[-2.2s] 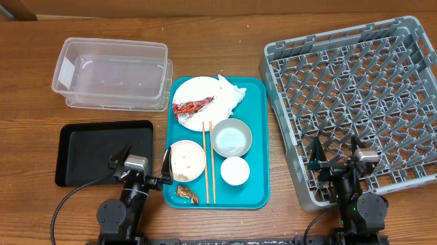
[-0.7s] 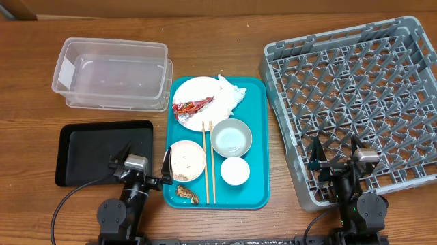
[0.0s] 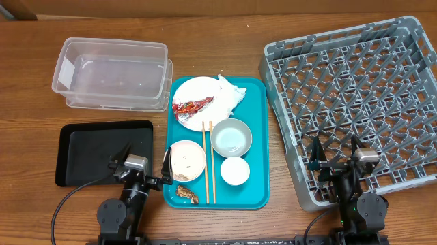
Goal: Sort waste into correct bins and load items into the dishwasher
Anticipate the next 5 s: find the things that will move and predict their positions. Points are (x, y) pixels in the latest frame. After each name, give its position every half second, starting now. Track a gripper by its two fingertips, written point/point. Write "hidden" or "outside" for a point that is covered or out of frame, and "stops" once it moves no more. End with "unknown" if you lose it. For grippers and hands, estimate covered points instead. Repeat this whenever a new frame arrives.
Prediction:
red snack wrapper: (192, 107) (192, 107) (192, 107) (192, 107) (192, 107) (192, 107) hidden (140, 53) (140, 71) (141, 78) (141, 78)
robot's left gripper: (134, 141)/(169, 148) (135, 146)/(169, 151) (132, 143)/(167, 143) (133, 122)/(169, 124) (173, 93)/(202, 106) (181, 106)/(195, 113) (187, 96)/(187, 96) (127, 65)/(146, 65) (179, 78)/(201, 82) (196, 108)/(214, 114) (200, 111)/(200, 111)
robot's right gripper: (316, 137)/(352, 136) (317, 137)/(352, 137) (326, 131)/(363, 134) stops

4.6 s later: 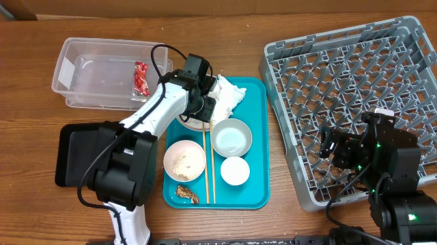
white paper napkin: (203, 106) (203, 106) (203, 106) (203, 106) (203, 106) (173, 40) (150, 60) (126, 80) (122, 84) stops
robot's left gripper: (197, 111)/(210, 115) (200, 107)/(200, 107) (196, 98)/(198, 98) (191, 98)/(207, 102) (197, 115)/(197, 115) (158, 59)/(158, 59) (146, 62)/(168, 61) (210, 81)/(230, 85) (213, 95)/(230, 99) stops

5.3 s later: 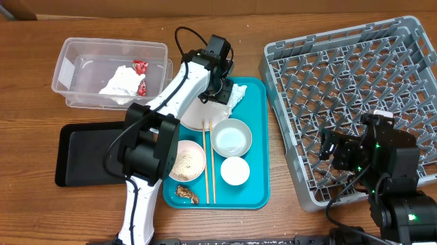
white paper napkin: (230, 93) (230, 94) (217, 85) (162, 50) (146, 75) (151, 86) hidden hidden (151, 86) stops
robot's left gripper: (214, 96)/(227, 99) (218, 97)/(222, 98) (217, 100)/(217, 101) (142, 55)/(142, 55) (121, 72)/(136, 70) (122, 81)/(141, 79) (148, 104)/(168, 103) (163, 117)/(185, 120) (206, 147)/(224, 156) (220, 165)/(227, 168) (226, 161)/(226, 161)
robot's right gripper: (323, 131)/(360, 138) (323, 131)/(360, 138) (323, 131)/(360, 138) (323, 131)/(360, 138) (323, 131)/(360, 138) (323, 131)/(360, 138) (323, 133)/(360, 140) (323, 134)/(360, 141) (322, 134)/(360, 141) (322, 135)/(360, 142) (329, 137)/(368, 146)

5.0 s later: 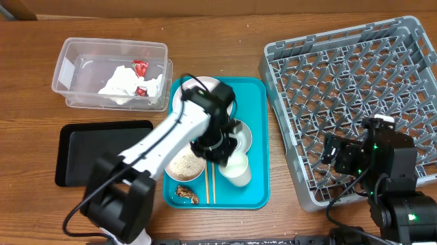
white cup: (236, 169) (246, 103) (255, 102) (281, 108) (325, 98) (369, 87) (412, 133) (409, 143) (408, 143) hidden (408, 143)
light grey bowl: (231, 137) (231, 137) (231, 137) (231, 137) (231, 137) (231, 137) (231, 137) (231, 137) (231, 137) (231, 137) (239, 122)
robot's left gripper: (225, 165)/(225, 165) (231, 97)/(231, 97) (246, 105)/(246, 105) (256, 111)/(257, 111) (242, 113)/(252, 111) (188, 119)/(205, 117) (176, 113)/(195, 112) (176, 114)/(195, 113) (176, 115)/(194, 114) (171, 119)/(192, 117) (168, 120)/(191, 118)
robot's right gripper: (327, 137)/(365, 145) (281, 119)/(306, 112) (266, 124)/(272, 107) (268, 123)/(270, 109) (267, 121)/(272, 112) (329, 93)/(347, 100) (415, 129)/(432, 148) (404, 121)/(429, 151) (379, 99)/(396, 120) (269, 116)/(293, 115) (246, 139)/(260, 139)

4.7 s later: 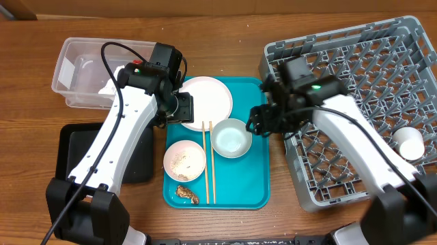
light grey bowl: (231, 137) (246, 108) (261, 79) hidden hidden (414, 66) hidden (380, 84) stops
robot's left gripper: (170, 120)/(190, 118) (168, 120)/(191, 118) (168, 120)/(191, 118) (168, 120)/(191, 118) (168, 120)/(191, 118) (167, 120)/(192, 118) (167, 120)/(192, 118) (162, 122)/(187, 119) (138, 130)/(163, 122) stops
robot's right gripper: (249, 129)/(271, 127) (252, 141)/(254, 141) (274, 97)/(274, 97) (429, 39)/(429, 39) outside (418, 83)/(418, 83) (384, 98)/(386, 99) (328, 77)/(337, 81) (244, 115)/(259, 114) (214, 143)/(229, 139) (212, 144)/(225, 142)

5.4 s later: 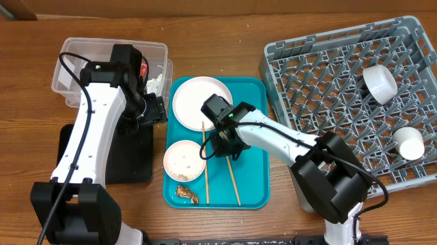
wooden chopstick: (229, 165) (268, 126) (307, 123) hidden hidden hidden hidden hidden hidden hidden hidden
wooden chopstick: (206, 163) (206, 163) (206, 163) (206, 163) (206, 163) (206, 163) (210, 162) (216, 162) (223, 161) (256, 148) (307, 129)
robot's left gripper: (138, 130)/(164, 122) (138, 130)/(164, 121) (138, 130)/(164, 121) (138, 130)/(164, 121) (138, 130)/(164, 121) (135, 130)/(162, 122) (132, 131)/(159, 122) (132, 131)/(159, 122) (132, 131)/(159, 122) (132, 131)/(160, 121) (150, 129)/(177, 121)
robot's right gripper: (226, 150)/(226, 150) (273, 86)/(274, 86) (299, 113)/(300, 113) (285, 97)/(297, 95) (223, 112)/(237, 110) (203, 140)/(217, 138) (205, 140)/(219, 139) (208, 145)/(219, 143) (217, 146)/(217, 145) (253, 111)/(253, 111) (302, 111)/(302, 111)

